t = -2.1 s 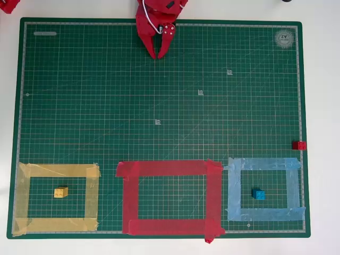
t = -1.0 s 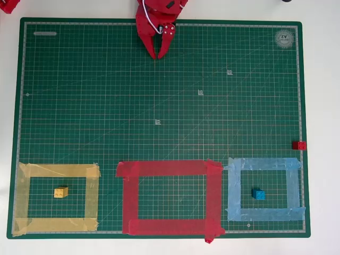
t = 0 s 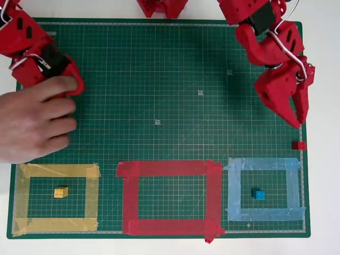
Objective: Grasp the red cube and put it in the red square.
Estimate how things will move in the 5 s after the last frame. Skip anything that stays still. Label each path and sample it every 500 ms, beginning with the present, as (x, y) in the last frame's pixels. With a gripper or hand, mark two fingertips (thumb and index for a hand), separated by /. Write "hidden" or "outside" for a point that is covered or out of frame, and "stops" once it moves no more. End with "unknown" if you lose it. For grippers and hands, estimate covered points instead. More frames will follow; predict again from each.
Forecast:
red cube: (300, 146) (300, 146) (300, 146) (300, 146) (300, 146) (300, 146) (299, 146) (299, 146) (283, 151) (246, 162) (208, 173)
human hand: (41, 94)/(75, 83) (68, 109)/(103, 101) (76, 118)/(110, 111) (79, 126)/(112, 118) (81, 133)/(114, 126) (85, 133)/(117, 125) (87, 133)/(119, 125) (87, 133)/(118, 126) (87, 133)/(118, 127) outside outside
gripper: (307, 126)/(308, 125) (315, 142)/(323, 133) (319, 150)/(332, 137) (311, 157)/(326, 143) (304, 159)/(321, 145) (300, 159)/(316, 145) (296, 158)/(311, 144) (293, 157)/(306, 145) (293, 156)/(298, 152) (292, 156)/(296, 152) (250, 170)/(258, 167)

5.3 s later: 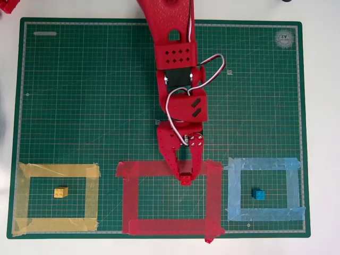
red cube: (185, 179) (182, 182) (178, 185) (175, 188) (172, 187) stops
gripper: (184, 181)/(192, 181) (178, 185)/(184, 185) (175, 190)/(182, 189) (173, 190)/(180, 190) (169, 189)/(176, 189) (169, 189)/(180, 189) (167, 177)/(181, 177) (186, 119)/(200, 117) (170, 93)/(171, 93) (157, 80)/(159, 80) (157, 61)/(158, 61)

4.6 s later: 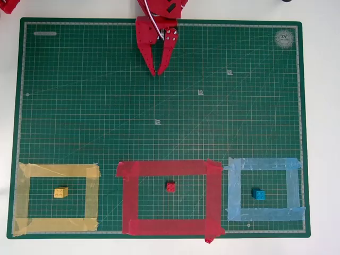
gripper: (156, 75)/(157, 75) (157, 60)/(158, 60) stops

